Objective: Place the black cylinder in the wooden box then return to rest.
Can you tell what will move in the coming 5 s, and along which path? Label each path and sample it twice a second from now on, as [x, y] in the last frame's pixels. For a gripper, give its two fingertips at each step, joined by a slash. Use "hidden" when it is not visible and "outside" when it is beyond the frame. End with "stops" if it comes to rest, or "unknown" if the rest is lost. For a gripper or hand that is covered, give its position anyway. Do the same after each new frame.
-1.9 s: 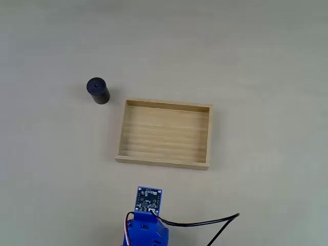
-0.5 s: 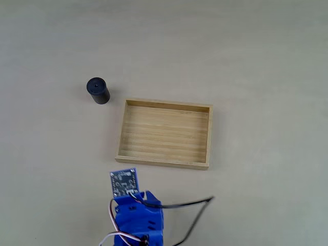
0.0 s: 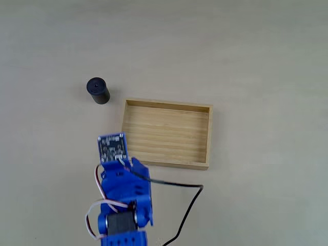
blue robot gripper: [110, 160]/[133, 157] [107, 131]/[130, 128] [98, 115]/[121, 111] [92, 103]/[115, 99] [93, 99]/[115, 94] [92, 95]/[114, 90] [90, 93]/[112, 87] [88, 90]/[109, 84] [88, 88]/[108, 82] [90, 87]/[109, 81] [92, 86]/[110, 81]

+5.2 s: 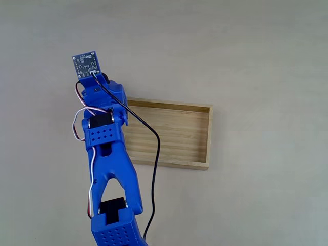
black cylinder: [101, 86] [101, 85] [106, 87] [120, 92] [134, 97] [153, 116] [158, 124] [159, 126] [161, 129] [165, 130] [165, 131]
blue robot gripper: [92, 86]/[110, 81] [92, 85]/[110, 80] [97, 86]/[116, 82] [110, 90]/[131, 87] [123, 93]/[147, 91] [142, 111]/[165, 111] [147, 120]/[170, 120] [149, 122]/[171, 123] [151, 126]/[172, 127] [155, 127]/[176, 128] [155, 128]/[176, 129]

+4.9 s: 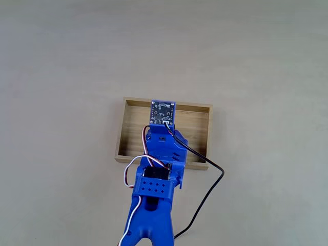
blue robot gripper: [155, 128]/[176, 129] [155, 128]/[176, 129] [154, 127]/[177, 128] [153, 127]/[179, 128] [152, 126]/[180, 127] [148, 120]/[180, 120] [145, 124]/[177, 126] [148, 151]/[172, 155] [154, 172]/[163, 173] [154, 186]/[160, 187] [152, 201]/[158, 202]

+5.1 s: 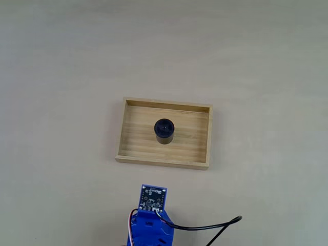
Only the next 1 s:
blue robot gripper: [152, 204]/[158, 205] [151, 212]/[157, 213] [151, 213]/[157, 214]

